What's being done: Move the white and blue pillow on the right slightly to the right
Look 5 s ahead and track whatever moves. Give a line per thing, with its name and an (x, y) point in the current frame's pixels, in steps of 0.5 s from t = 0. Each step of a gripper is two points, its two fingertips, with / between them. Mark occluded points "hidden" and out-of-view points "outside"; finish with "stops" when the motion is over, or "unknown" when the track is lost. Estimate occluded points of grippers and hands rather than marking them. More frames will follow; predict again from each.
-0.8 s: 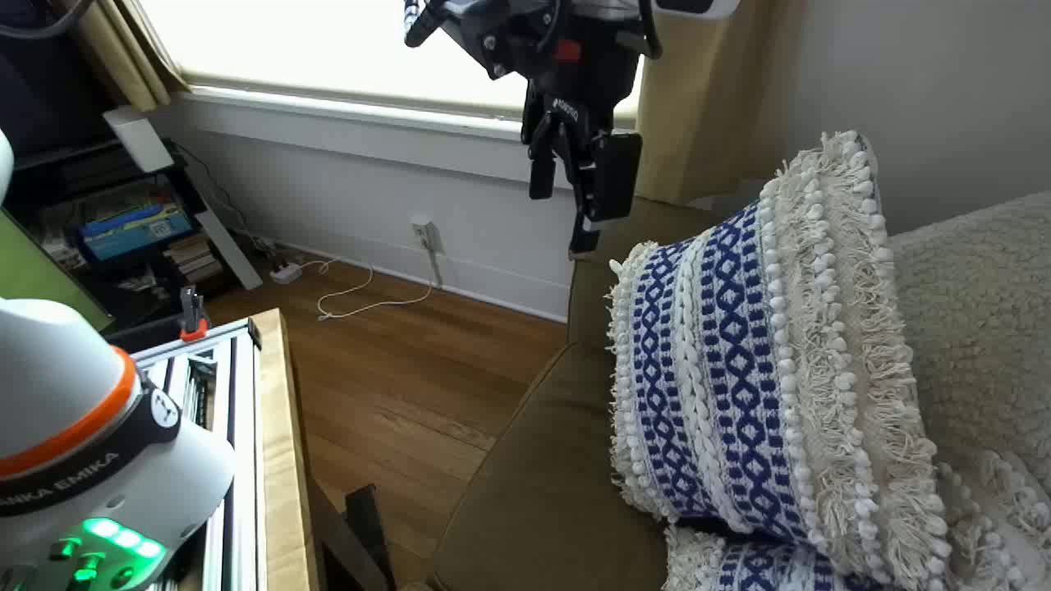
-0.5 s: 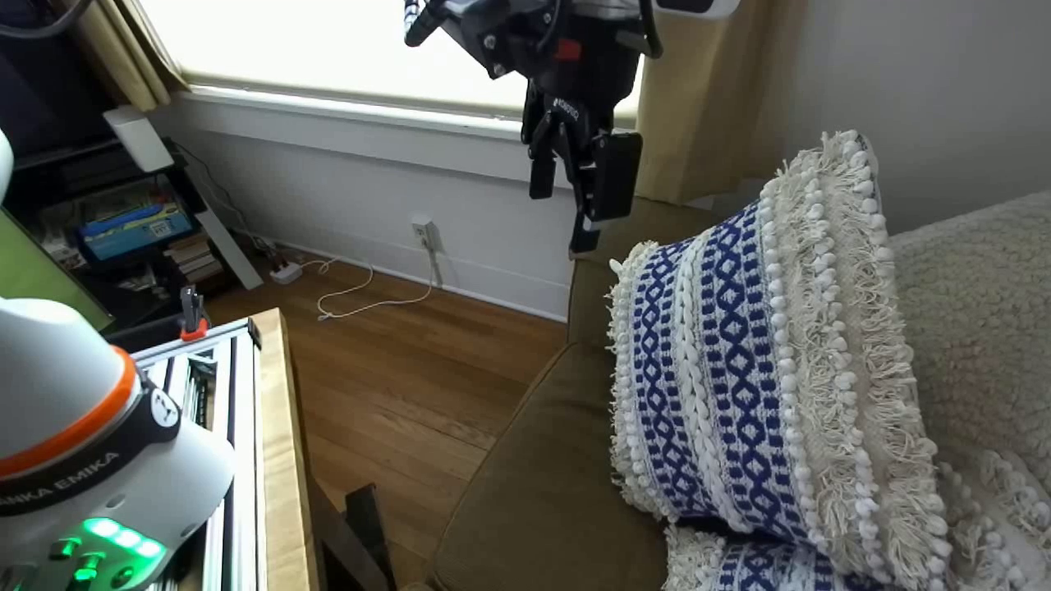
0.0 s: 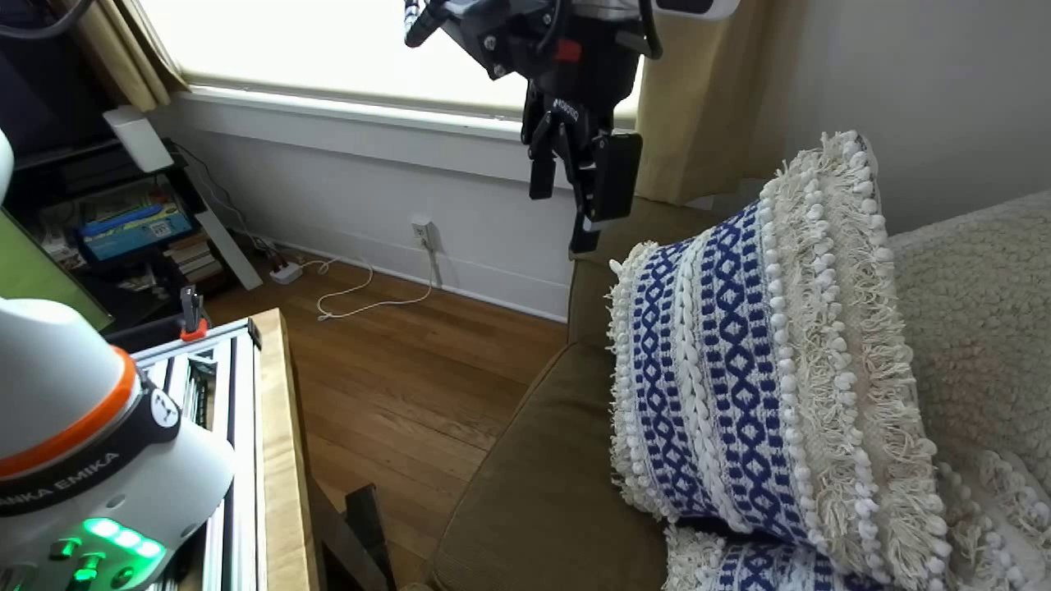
gripper: (583, 250)/(541, 202) (624, 252)/(579, 208) (782, 327)/(685, 294) (891, 438)/(761, 398) (925, 492)/(793, 447) (945, 480)/(811, 439) (1029, 519)/(887, 481) outside/(929, 548) outside/(978, 584) outside outside

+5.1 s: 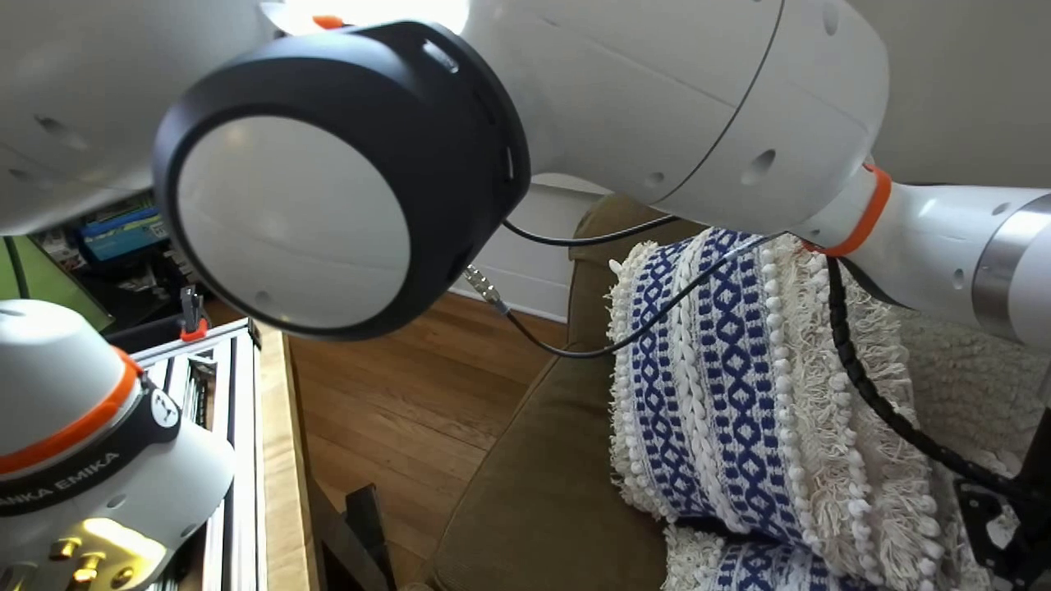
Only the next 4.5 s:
white and blue fringed pillow: (879, 566) (879, 569) (887, 583) (832, 579) (810, 578) (796, 579) stops
white and blue fringed pillow: (770, 371) (766, 370) (785, 381) (793, 385) stops
gripper: outside outside outside outside outside outside outside outside/(933, 351) outside/(930, 259) outside/(1025, 233)

